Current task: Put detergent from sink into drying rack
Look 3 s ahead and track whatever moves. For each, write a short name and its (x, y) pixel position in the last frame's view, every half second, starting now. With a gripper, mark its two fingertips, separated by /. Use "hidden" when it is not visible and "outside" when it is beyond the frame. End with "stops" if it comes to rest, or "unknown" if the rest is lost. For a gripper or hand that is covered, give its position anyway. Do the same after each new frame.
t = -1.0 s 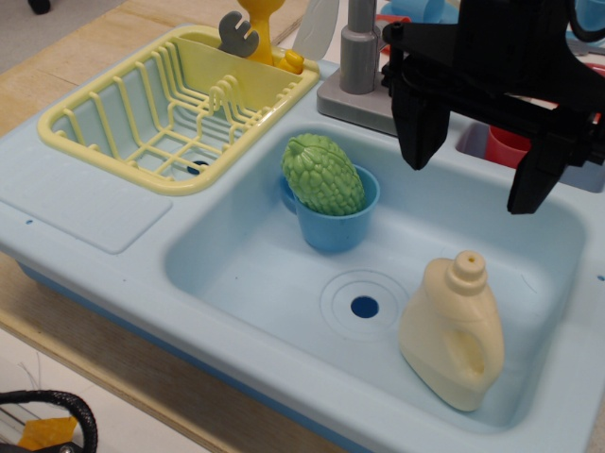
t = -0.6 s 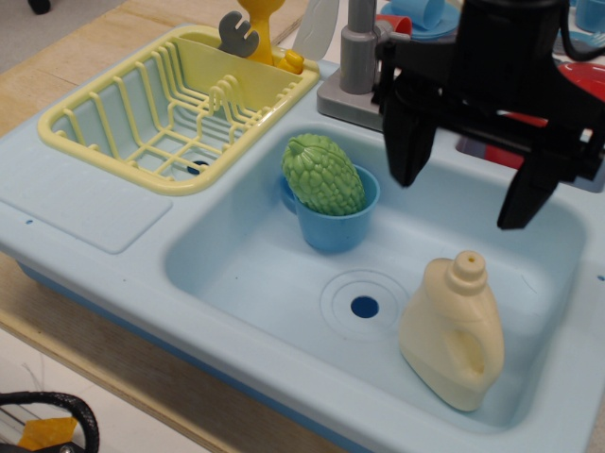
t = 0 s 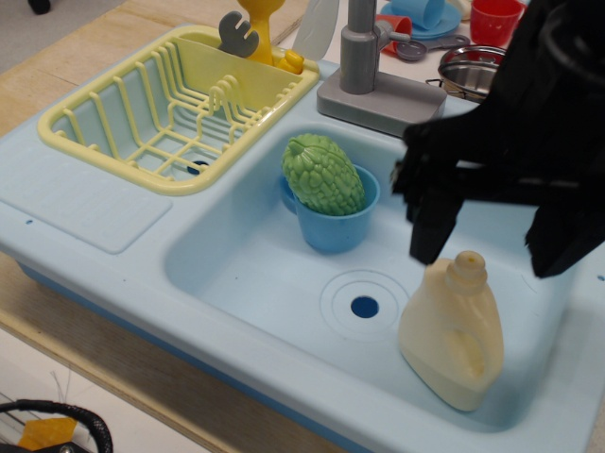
cream detergent bottle: (452, 335) (452, 335) (452, 335) (442, 333) (408, 257) (286, 104) (167, 45)
black robot gripper: (423, 261)/(545, 276) (397, 313)/(513, 308) (407, 329)/(519, 318) (413, 351)/(495, 341) (382, 277)/(460, 274) (250, 114)/(326, 120) (127, 52)/(195, 59)

